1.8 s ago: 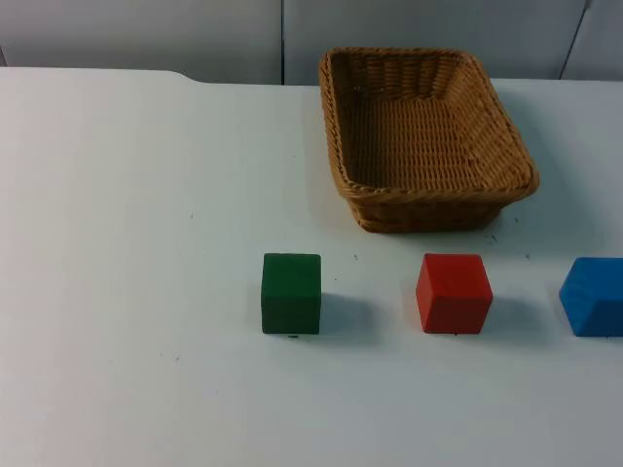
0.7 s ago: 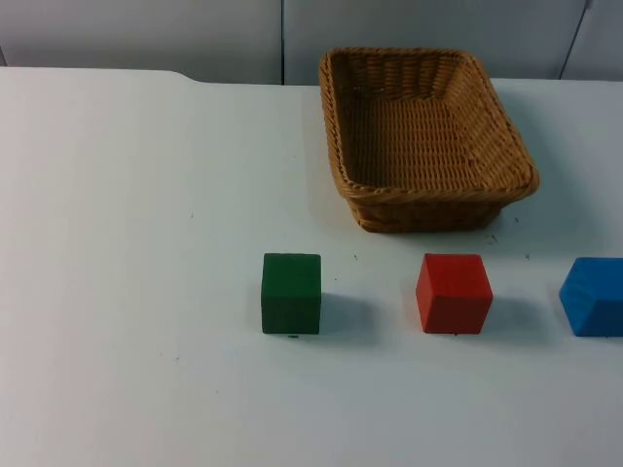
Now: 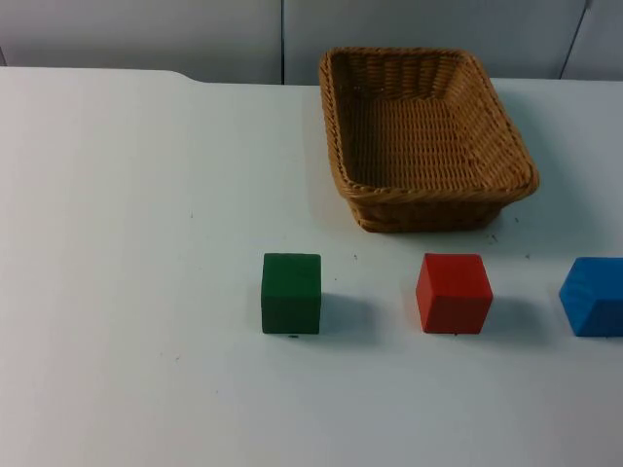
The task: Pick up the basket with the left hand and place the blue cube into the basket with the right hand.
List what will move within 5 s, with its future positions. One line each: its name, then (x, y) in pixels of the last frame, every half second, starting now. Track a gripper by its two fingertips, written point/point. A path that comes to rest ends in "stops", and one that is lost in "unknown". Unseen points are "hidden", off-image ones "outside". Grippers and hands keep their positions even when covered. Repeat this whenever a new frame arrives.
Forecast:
wicker basket: (424, 138) (424, 138) (424, 138) (424, 138) (424, 138) (424, 138) (424, 138) (424, 138) (436, 140) (452, 144) (463, 144)
left gripper: outside outside outside (59, 47)/(171, 34) (154, 72)/(248, 52) (265, 123)/(346, 106) (307, 161)/(385, 150) (316, 163)/(395, 154) (346, 163)/(386, 159) (360, 156)/(384, 154) (366, 146)/(382, 145)
right gripper: outside outside outside outside (615, 263)/(621, 272) (615, 263)/(621, 272) (614, 261)/(621, 270) (612, 251)/(621, 261) (611, 248)/(621, 257) (610, 244)/(621, 254) (609, 241)/(621, 251)

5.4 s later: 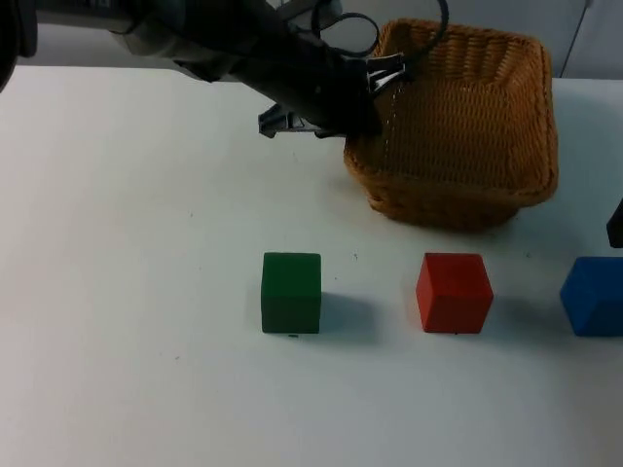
wicker basket: (456, 125) (436, 76) (347, 60) (250, 110) (173, 179) (155, 191) (156, 192) (157, 191) stops
left gripper: (360, 134)/(376, 133) (337, 93)/(353, 91) (241, 82)/(260, 78) (139, 125)/(159, 121) (56, 184)/(76, 181) (37, 193)/(57, 190) (38, 194)/(58, 191) (39, 193)/(60, 190) stops
right gripper: (609, 239)/(621, 249) (609, 239)/(621, 249) (608, 239)/(621, 248) (600, 251)/(621, 256) (590, 272)/(621, 270) (569, 293)/(621, 281) (583, 303)/(621, 280) outside outside outside outside

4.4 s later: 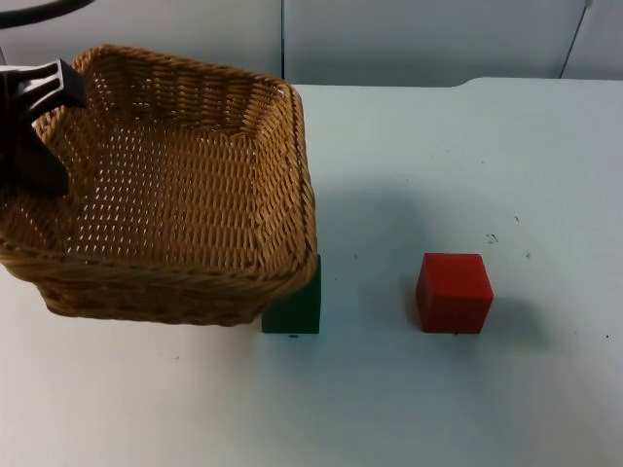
wicker basket: (160, 189) (160, 188) (160, 187) (161, 184) (162, 183) (162, 187) (162, 186) (162, 186) (156, 178) (109, 166) (81, 192)
blue cube: hidden hidden (224, 49) (198, 88) (193, 150) (195, 173) (195, 172) (195, 172) (189, 166) (148, 157) (129, 187)
left gripper: (43, 193)/(63, 190) (43, 193)/(64, 190) (44, 192)/(65, 189) (46, 190)/(67, 187) (48, 190)/(68, 187) (48, 190)/(68, 187) (48, 190)/(68, 187) (48, 190)/(68, 187) (43, 182)/(63, 180) outside (0, 224)/(9, 220)
right gripper: outside outside (188, 68)/(250, 42) (166, 106)/(225, 78) (162, 168)/(220, 140) (164, 190)/(223, 161) (134, 125)/(230, 111) (183, 74)/(274, 49) (204, 58)/(300, 30) (218, 50)/(316, 21) (217, 49)/(316, 21)

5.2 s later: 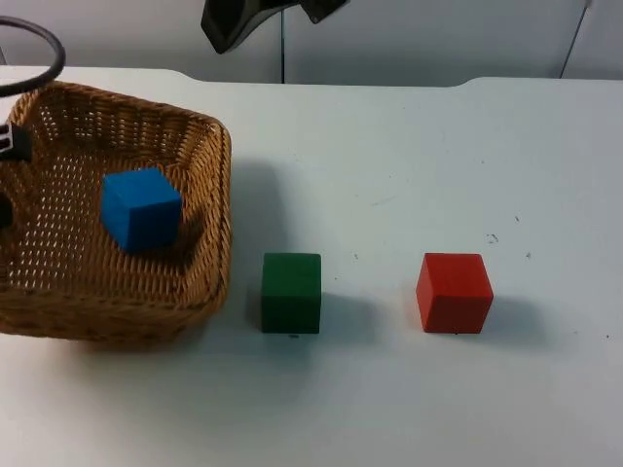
wicker basket: (92, 214) (84, 215) (79, 221) (80, 226) stops
left gripper: (0, 224)/(9, 220) (0, 231)/(4, 226) (0, 238)/(0, 230) (0, 189)/(1, 181) (0, 151)/(1, 144) outside outside outside outside outside outside
right gripper: (216, 48)/(314, 19) (218, 51)/(316, 22) (219, 53)/(316, 23) (220, 53)/(317, 23) (220, 43)/(318, 14) (261, 40)/(357, 21) (368, 121)/(494, 140) (533, 136)/(600, 180) outside outside outside

